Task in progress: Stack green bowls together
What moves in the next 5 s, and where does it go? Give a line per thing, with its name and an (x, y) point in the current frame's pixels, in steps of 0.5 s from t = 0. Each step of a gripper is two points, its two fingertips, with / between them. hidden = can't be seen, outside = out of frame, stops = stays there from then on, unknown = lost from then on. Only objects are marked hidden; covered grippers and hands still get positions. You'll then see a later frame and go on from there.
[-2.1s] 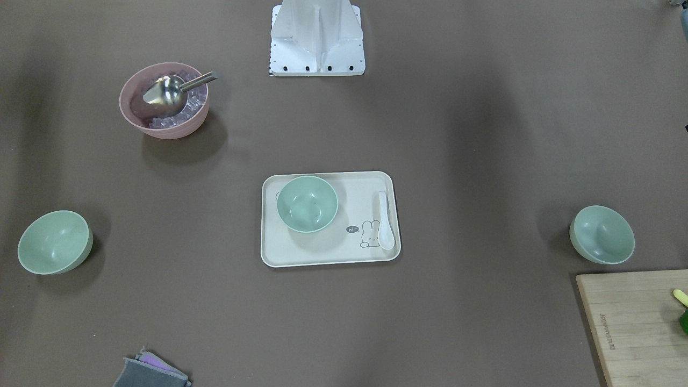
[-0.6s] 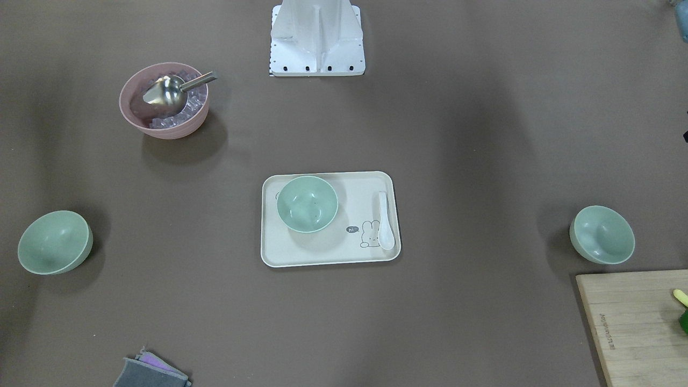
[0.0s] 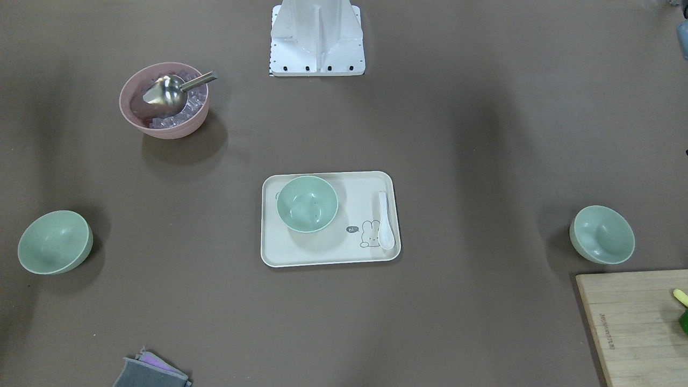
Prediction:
green bowl: (602, 235) (602, 235) (602, 235) (602, 235) (602, 235) (595, 231) (567, 218) (516, 200) (433, 191) (349, 183) (309, 185)
robot's left gripper: outside outside/(661, 204) (656, 236)/(617, 229) (641, 237)/(623, 233) (636, 237)/(624, 234) (630, 237)/(627, 236) (605, 226)/(603, 226) (543, 203)/(541, 203) (416, 169)/(414, 169) (351, 171)/(349, 171) (340, 184)/(338, 184)

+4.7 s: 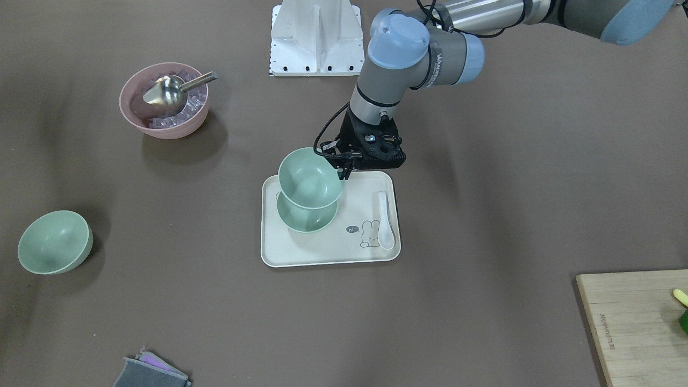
green bowl: (311, 180) (308, 190) (306, 198) stops
robot's left gripper: (342, 179)/(340, 179) (340, 188)/(338, 188) (340, 190)/(338, 190) (339, 190)/(338, 190) (339, 190)/(337, 190) (340, 191)/(339, 191) (340, 191)/(339, 191) (345, 190)/(334, 191) (371, 182)/(333, 183) (517, 185)/(475, 178) (634, 179)/(592, 172)

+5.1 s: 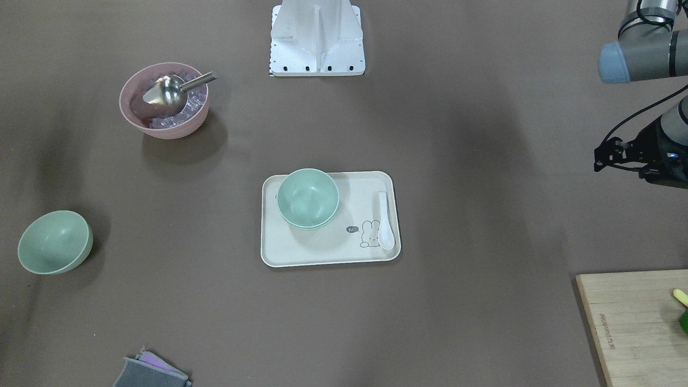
green bowl: (55, 243) (55, 243) (55, 243) (55, 243) (55, 243) (57, 243) (61, 244) (68, 243) (141, 230) (213, 216) (260, 206)
robot's right gripper: outside (21, 244)/outside (31, 245)/outside (35, 244)/(7, 246) (30, 246)/(19, 246) (32, 246)/(22, 246) (33, 246)/(26, 247) (35, 246)/(32, 246) (73, 249)/(71, 250) (174, 231)/(172, 232) (250, 207)/(248, 208)

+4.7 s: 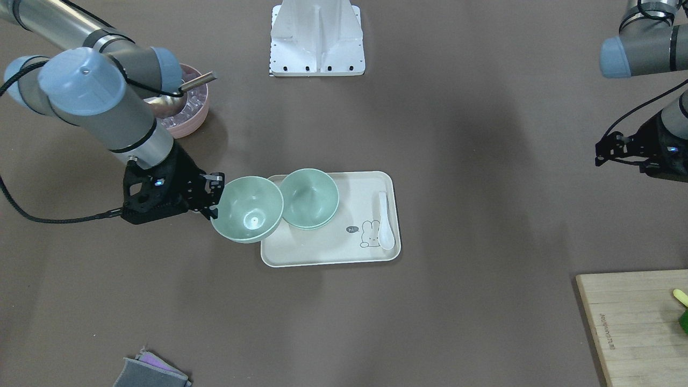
green bowl: (247, 210) (271, 203) (294, 196) (307, 193) stops
robot's left gripper: (640, 169)/(599, 162) (641, 168)/(600, 161) (641, 167)/(600, 161) (642, 167)/(600, 161) (642, 166)/(601, 159) (642, 165)/(601, 159) (642, 165)/(601, 159) (642, 165)/(601, 159) (642, 165)/(601, 159) (666, 159)/(624, 153) outside
robot's right gripper: (214, 219)/(212, 219) (265, 200)/(262, 200) (276, 196)/(274, 196) (277, 198)/(275, 198) (279, 200)/(277, 200) (282, 198)/(279, 198) (282, 196)/(280, 197) (285, 196)/(278, 197) (295, 194)/(256, 199) (259, 203)/(217, 208) (191, 209)/(147, 219)

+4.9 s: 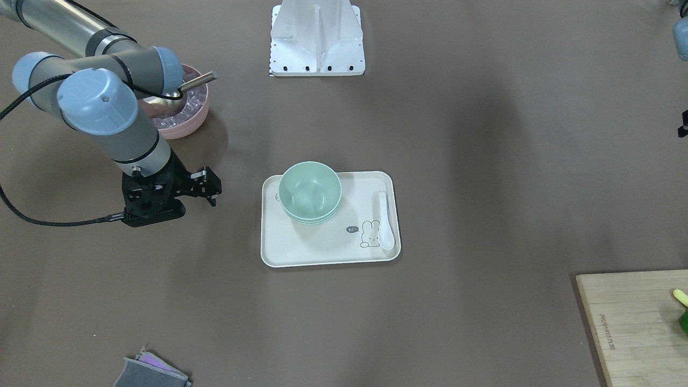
robot's left gripper: outside/(681, 134) outside outside stops
robot's right gripper: (213, 206)/(169, 215) (82, 217)/(32, 228) outside outside outside outside outside outside outside outside outside

